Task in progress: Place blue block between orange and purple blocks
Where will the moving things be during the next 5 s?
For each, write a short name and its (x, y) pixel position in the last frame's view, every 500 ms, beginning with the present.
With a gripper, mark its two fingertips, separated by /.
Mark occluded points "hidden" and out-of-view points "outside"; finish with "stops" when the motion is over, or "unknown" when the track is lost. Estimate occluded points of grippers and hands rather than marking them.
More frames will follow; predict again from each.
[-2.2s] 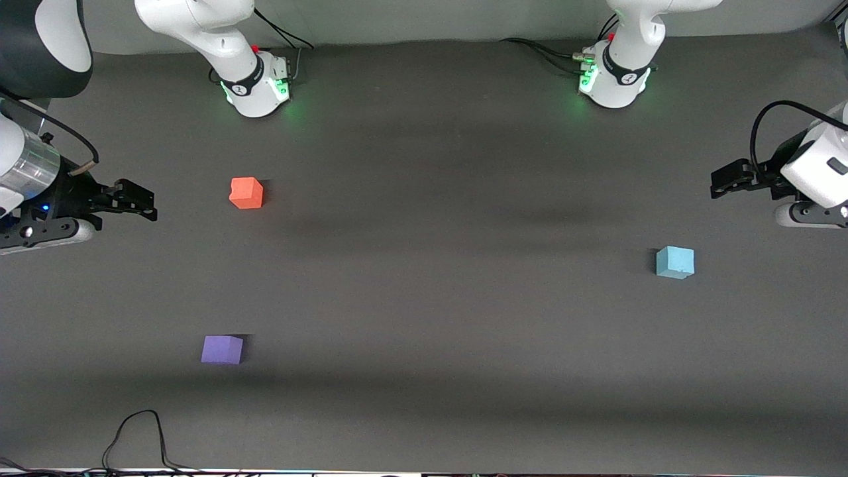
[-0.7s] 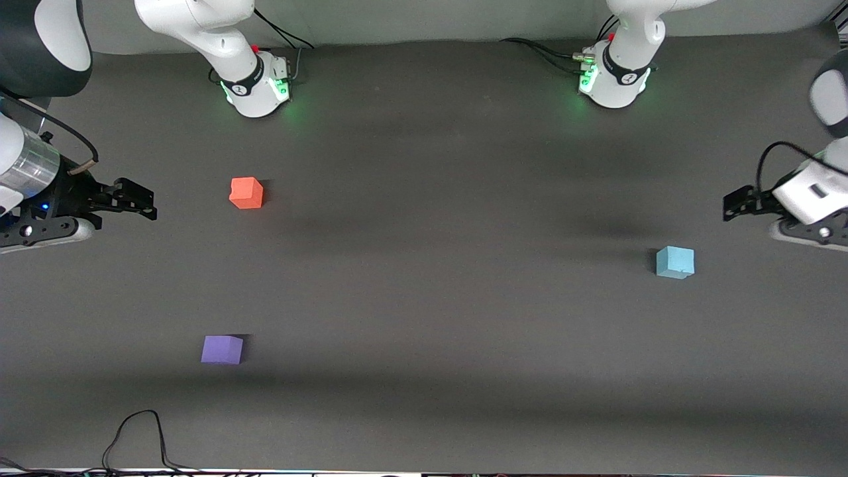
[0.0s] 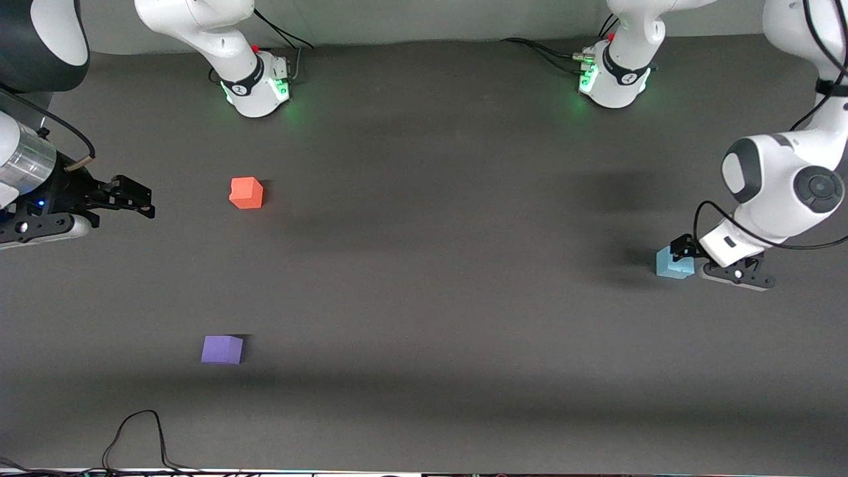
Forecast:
light blue block: (674, 262) (674, 262) (676, 262) (677, 262) (676, 256) (573, 246) (469, 236) (423, 234) (412, 235) stops
robot's left gripper: (676, 259)/(716, 267) (662, 262)/(699, 270) (659, 260)/(693, 267) (669, 260)/(692, 265) (687, 252)/(715, 255) (554, 244)/(582, 243) (435, 235)/(458, 234) (403, 233)/(423, 231) (394, 237)/(425, 235) (406, 248)/(444, 246) (533, 266)/(577, 264)
robot's right gripper: (100, 222)/(151, 214) (100, 223)/(151, 214) (100, 224)/(151, 215) (101, 224)/(152, 215) (101, 224)/(152, 215) (102, 223)/(152, 215) (113, 223)/(161, 215) (161, 227)/(206, 218) (222, 219)/(267, 210) (251, 216)/(296, 208) (322, 206)/(368, 202)

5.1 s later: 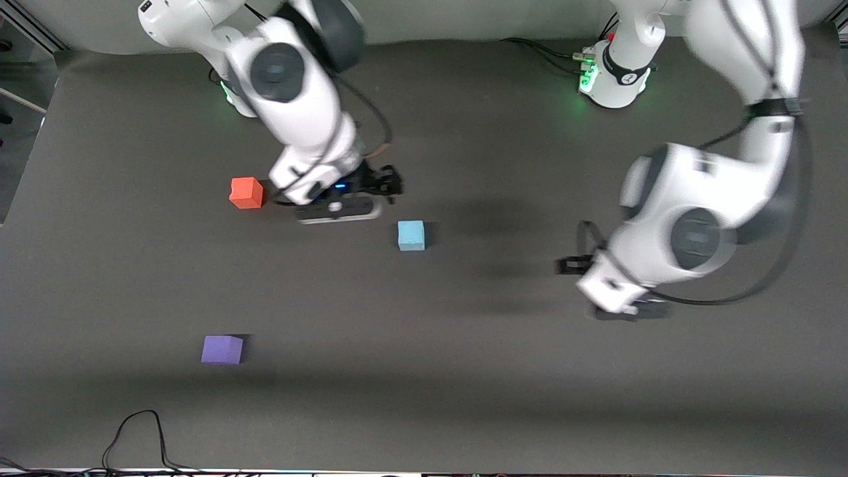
light blue block: (411, 236) (411, 236) (411, 236) (411, 236) (411, 236) (411, 236) (411, 236) (411, 236) (405, 231) (374, 237) (287, 241)
robot's left gripper: (566, 269)/(611, 267) (707, 258)/(757, 256) (731, 217)/(787, 214) (728, 207)/(785, 206) (727, 204)/(785, 204) (727, 204)/(785, 204) (733, 202)/(791, 205) (729, 202)/(788, 206) (725, 201)/(784, 205) stops
robot's right gripper: (344, 204)/(389, 200) (388, 210)/(430, 209) (387, 227)/(427, 227) (392, 242)/(429, 241) (388, 245)/(423, 244) (395, 240)/(429, 240) (396, 235)/(429, 235) (401, 237)/(422, 237) (393, 235)/(416, 235) (359, 232)/(387, 233) (270, 233)/(300, 231)

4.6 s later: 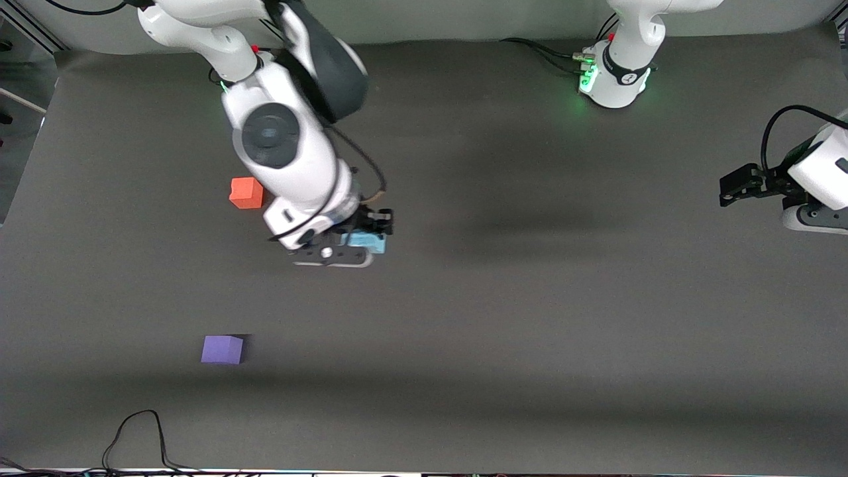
light blue block: (366, 238) (270, 242) (175, 245) (151, 254) (185, 268) (212, 278) (229, 277) (236, 272) stops
robot's right gripper: (349, 234)/(378, 234) (242, 236)/(272, 234) (137, 239)/(166, 236) (135, 255)/(160, 253) (171, 267)/(194, 266) (207, 280)/(227, 279) (218, 277)/(238, 276) (227, 272)/(248, 271) (223, 271)/(254, 271) (195, 282)/(231, 278) (159, 283)/(204, 272)

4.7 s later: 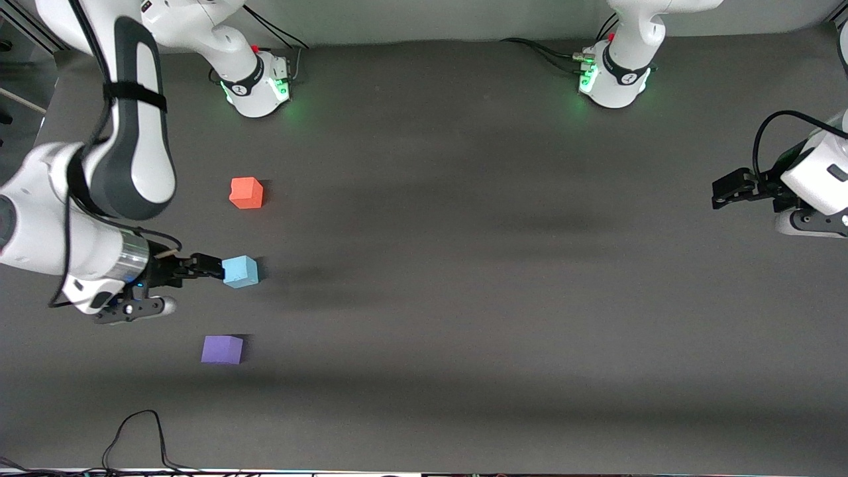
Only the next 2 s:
robot's right gripper: (183, 282)/(222, 274) (141, 276)/(187, 265) (128, 256)/(175, 244) (124, 232)/(170, 220) (131, 211)/(178, 202)

